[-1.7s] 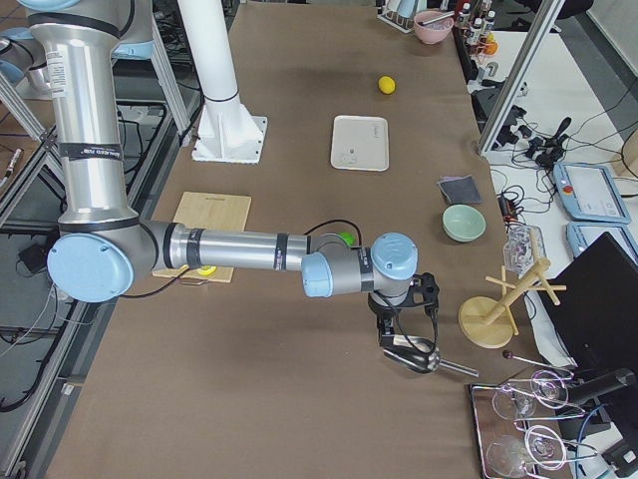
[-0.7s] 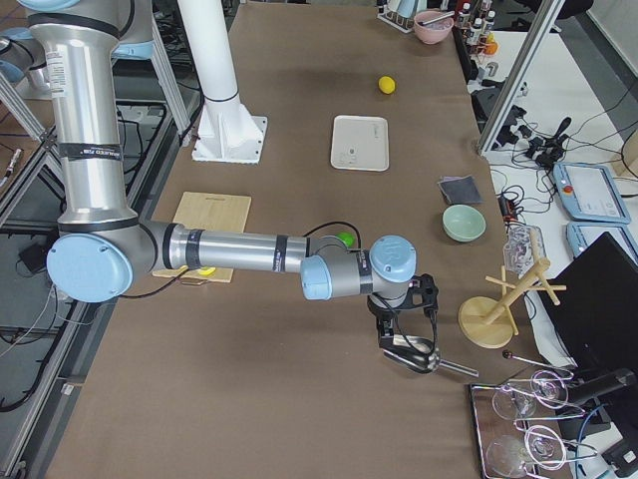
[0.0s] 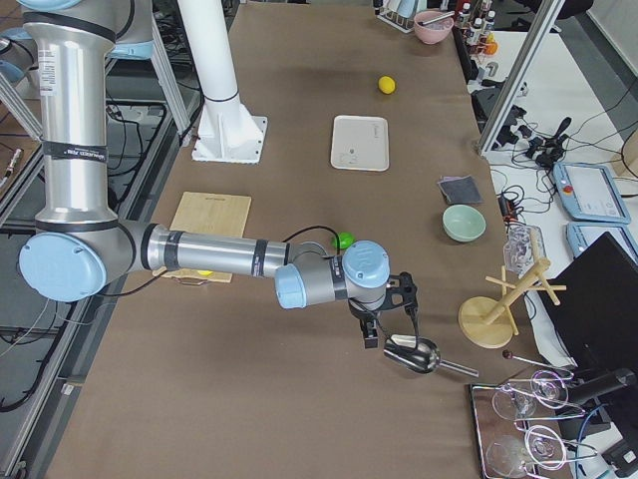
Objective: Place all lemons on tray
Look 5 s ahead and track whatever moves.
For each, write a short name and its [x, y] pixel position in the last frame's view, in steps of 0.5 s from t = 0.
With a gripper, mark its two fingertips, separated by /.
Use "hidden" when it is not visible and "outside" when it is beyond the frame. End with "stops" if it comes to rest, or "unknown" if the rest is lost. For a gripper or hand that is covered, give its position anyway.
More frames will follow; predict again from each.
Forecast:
yellow lemon: [387, 85] [387, 85] [387, 85] [387, 85] [387, 85] [387, 85] [387, 85] [387, 85] [387, 85] [384, 91] [379, 99]
robot's left gripper: [379, 6]/[376, 15] [385, 7]/[381, 15] [391, 23]/[385, 30] [388, 51]/[380, 56] [386, 66]/[376, 71] [387, 74]/[377, 80] [386, 78]/[376, 85] [386, 81]/[376, 88] [384, 84]/[375, 91] [383, 87]/[378, 92] [376, 96]/[374, 101]
robot's right gripper: [364, 305]/[369, 339] [364, 296]/[366, 330] [367, 274]/[371, 305] [370, 255]/[374, 283] stops

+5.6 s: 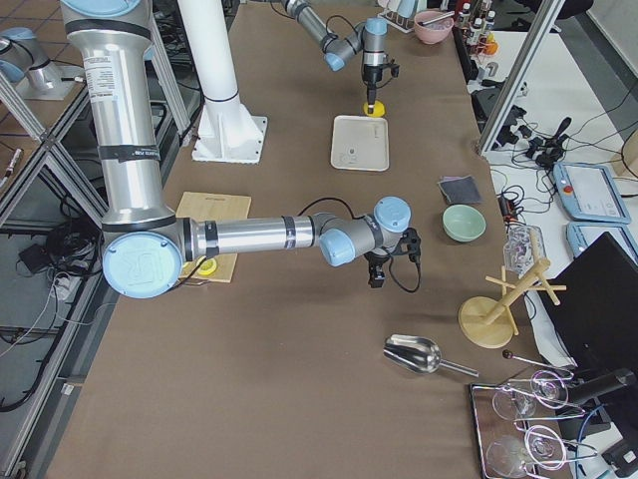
yellow lemon: [374, 109] [369, 116] [364, 122] [364, 122] [364, 122] [364, 122] [364, 122] [364, 122] [364, 122] hidden hidden
green lime: hidden hidden hidden [343, 241] [343, 241] [343, 241] [345, 234] [349, 226] [352, 213] [354, 187] [356, 162]
robot's left gripper: [365, 112]/[366, 116] [358, 118]/[359, 123] [362, 112]/[366, 118] [385, 84]/[388, 90] [388, 65]/[386, 72] [384, 62]/[380, 70] stops
robot's right gripper: [368, 255]/[371, 282] [368, 255]/[371, 283] [369, 252]/[372, 280] [374, 237]/[373, 264] [360, 223]/[359, 248] [340, 223]/[343, 246] [335, 232]/[342, 252] [338, 237]/[342, 249] [348, 205]/[351, 216] [353, 164]/[353, 174] [353, 146]/[352, 155]

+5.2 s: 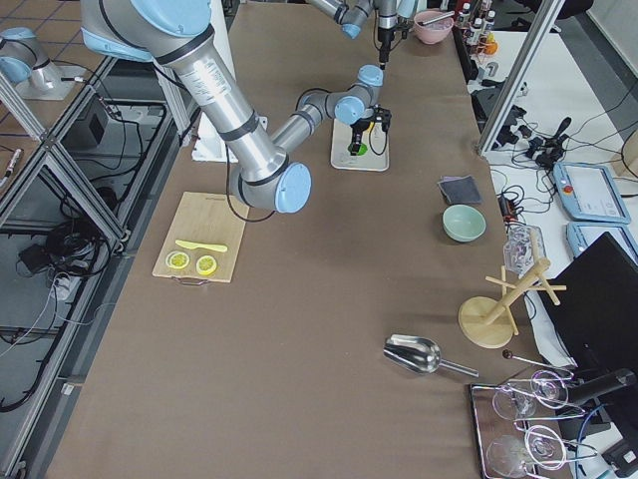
robot's left gripper: [383, 63]/[379, 71] [383, 63]/[379, 71] [383, 63]/[379, 71] [384, 61]/[380, 69] [391, 43]/[387, 50] [389, 9]/[384, 16] outside/[374, 3] outside outside outside outside
robot's right gripper: [353, 145]/[353, 156] [355, 140]/[354, 157] [364, 145]/[362, 163] [374, 184]/[373, 205] [362, 242]/[368, 268] [337, 288]/[343, 319] [331, 292]/[334, 325] stops

